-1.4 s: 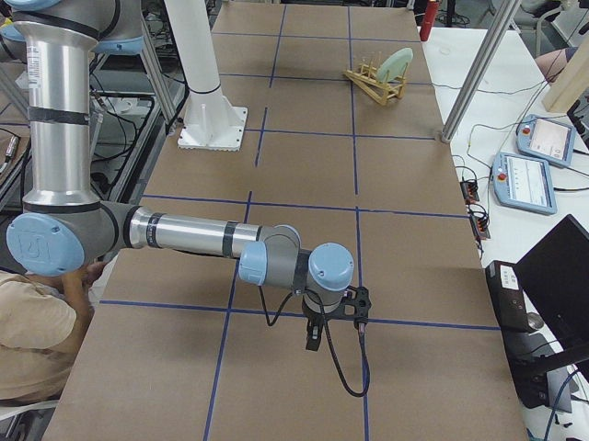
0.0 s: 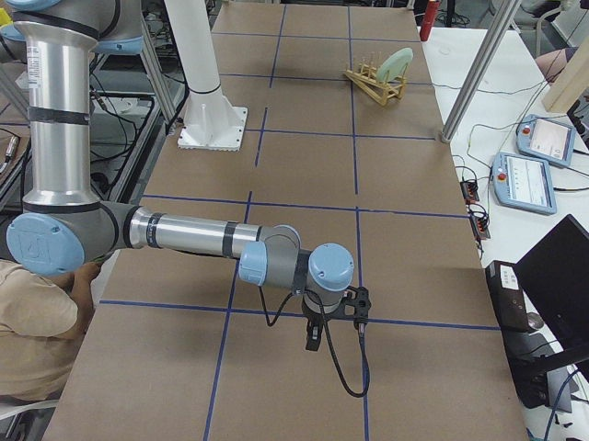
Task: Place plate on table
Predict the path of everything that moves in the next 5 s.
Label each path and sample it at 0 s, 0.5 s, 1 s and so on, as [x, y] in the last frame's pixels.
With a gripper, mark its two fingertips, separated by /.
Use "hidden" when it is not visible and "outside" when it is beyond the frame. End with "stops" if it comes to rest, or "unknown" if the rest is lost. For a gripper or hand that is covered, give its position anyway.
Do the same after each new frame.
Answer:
pale green plate: [395, 65] [395, 65] [395, 65] [395, 65] [395, 65] [395, 65] [397, 64] [393, 58] [380, 51] [347, 74] [320, 93]
right gripper: outside outside [374, 28]/[385, 25] [384, 36]/[396, 31] [394, 44]/[407, 37] [402, 49]/[412, 42] [405, 49]/[411, 45] [403, 44]/[406, 41] [392, 37]/[394, 35] [360, 72]/[362, 69] [336, 97]/[337, 94]

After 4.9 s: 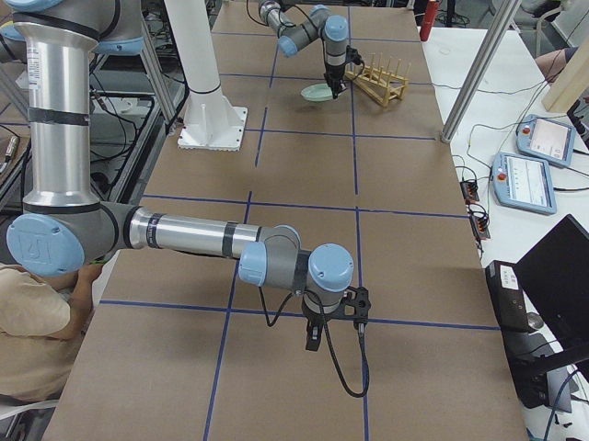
pale green plate: [320, 92] [317, 97] [314, 102] stops
right gripper: [335, 98]/[336, 96] [339, 92]/[341, 88] [343, 85]/[345, 80] outside outside outside outside outside outside outside outside

